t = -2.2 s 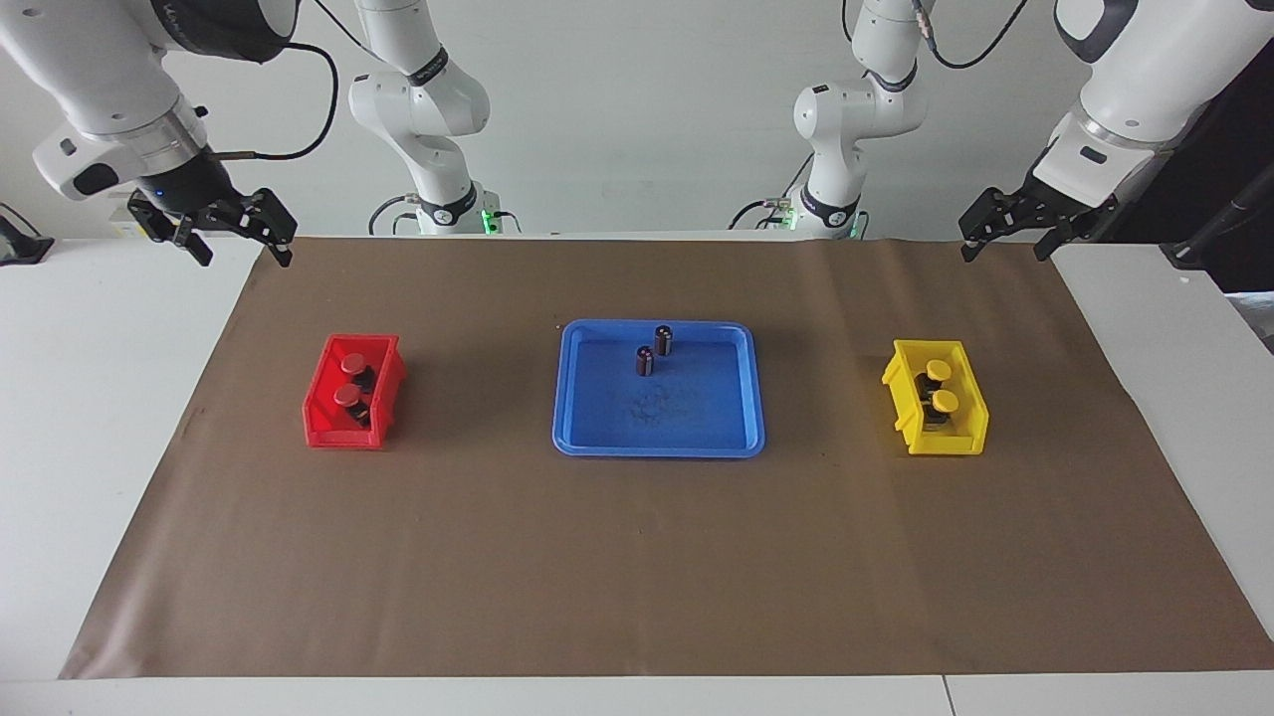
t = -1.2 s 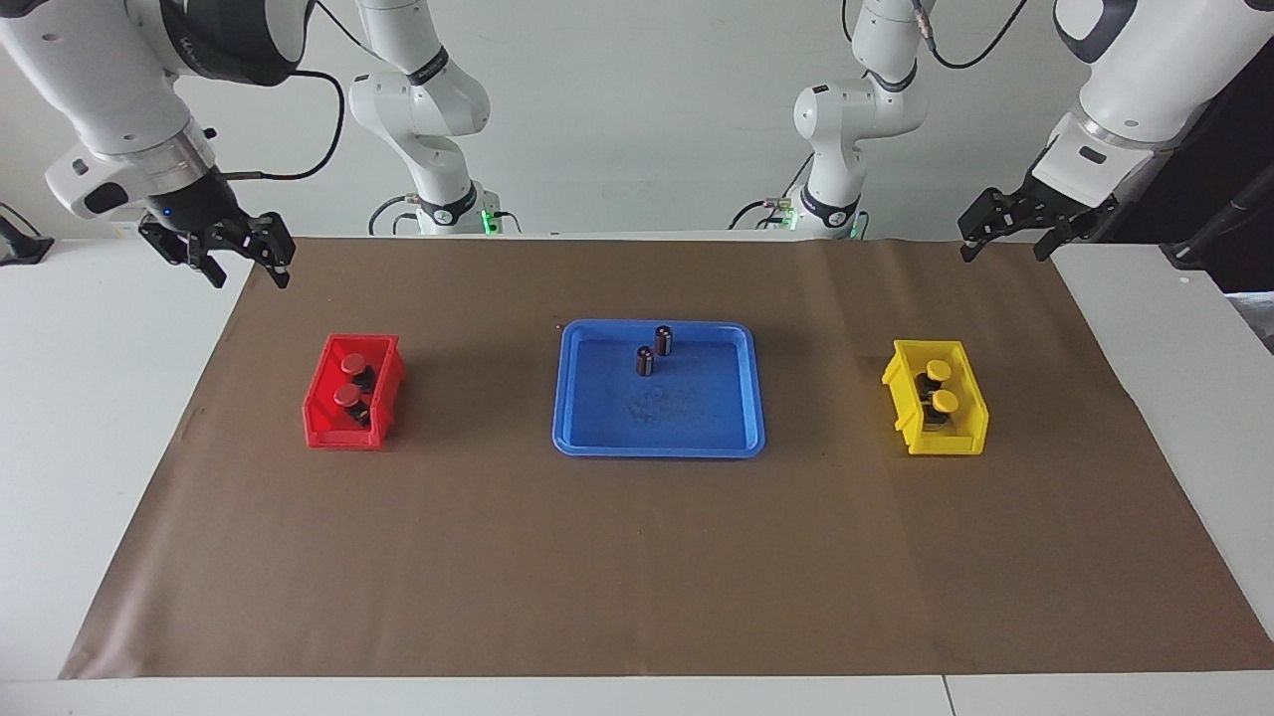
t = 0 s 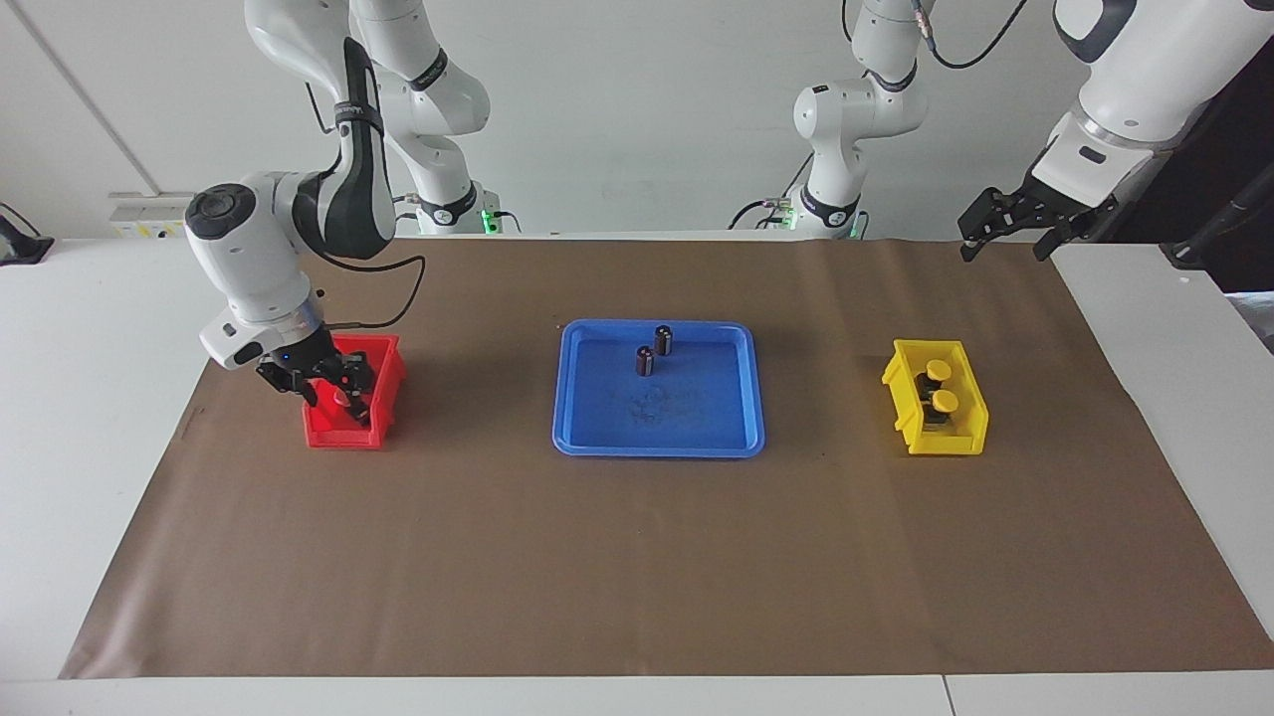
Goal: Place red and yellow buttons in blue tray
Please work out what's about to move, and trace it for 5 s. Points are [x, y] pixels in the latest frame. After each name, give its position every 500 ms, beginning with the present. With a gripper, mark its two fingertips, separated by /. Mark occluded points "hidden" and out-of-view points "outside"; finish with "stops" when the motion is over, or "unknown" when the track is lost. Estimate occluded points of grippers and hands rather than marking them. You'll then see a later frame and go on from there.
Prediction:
red button: [352, 402] [352, 402] [352, 402] [350, 399] [338, 379] [500, 392] [631, 398] [648, 404] stops
robot's left gripper: [971, 256]/[1039, 255] [971, 256]/[1039, 255] [971, 256]/[1039, 255] [970, 257]/[1038, 256] [976, 271]/[1041, 265] [951, 358]/[996, 352] [935, 396]/[971, 391] [936, 404]/[971, 400] [937, 406]/[973, 402] [939, 408]/[961, 405] [978, 383]/[1002, 379]
robot's right gripper: [315, 403]/[354, 403] [326, 399]/[363, 399] [331, 397]/[367, 396] [337, 398]/[362, 397] [312, 368]/[341, 365] [525, 378]/[553, 381] [621, 394]/[646, 398] [638, 398]/[662, 402] [621, 391]/[672, 400] [419, 358]/[483, 363] [318, 345]/[373, 342]

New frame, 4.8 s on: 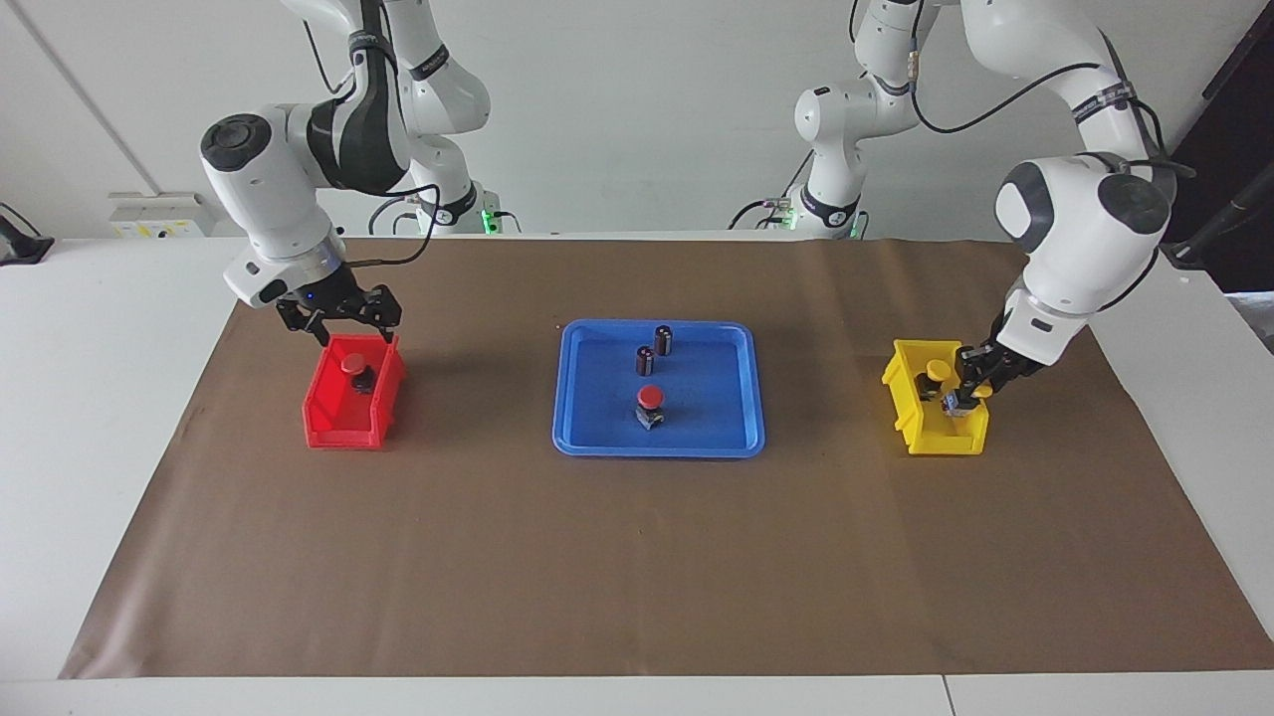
red button: [358, 370] [358, 370] [358, 370] [358, 370] [358, 370] [353, 372] [450, 386] [554, 400] [594, 408] stops
yellow button: [965, 398] [851, 380] [713, 380] [699, 396] [690, 399] stops
robot's left gripper: [961, 397]/[985, 394] [837, 380]/[861, 374] [698, 381]/[720, 375] [692, 394]/[713, 386] [680, 402]/[714, 390] [743, 377]/[799, 359] [942, 307]/[1009, 304] [971, 336]/[1033, 336] [940, 362]/[983, 362] [924, 371]/[964, 371] [920, 371]/[958, 371]
robot's right gripper: [331, 343]/[391, 340] [329, 358]/[379, 354] [330, 365]/[375, 362] [333, 371]/[375, 368] [336, 369]/[372, 366] [340, 369]/[364, 367] [388, 353]/[417, 352] [568, 389]/[594, 390] [583, 405]/[607, 407] [574, 402]/[605, 404] [480, 371]/[544, 380]

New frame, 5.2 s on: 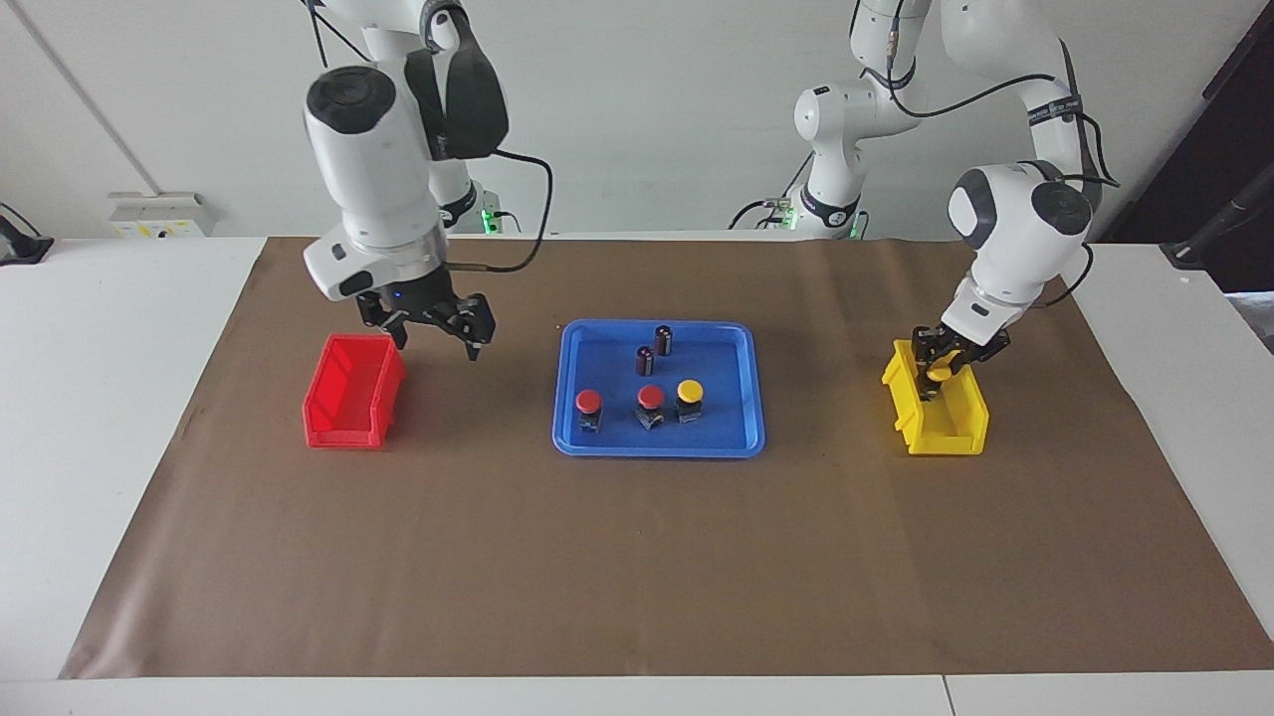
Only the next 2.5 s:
yellow button: [934, 378] [948, 372] [827, 375] [750, 388] [734, 400] [733, 400]
robot's left gripper: [922, 372]/[953, 372] [945, 366]/[969, 365] [817, 365]/[841, 362] [725, 383]/[748, 381] [722, 395]/[750, 392] [788, 339]/[847, 332]
robot's right gripper: [396, 340]/[463, 350] [220, 263]/[292, 270] [217, 263]/[289, 269] [229, 268]/[301, 272] stops

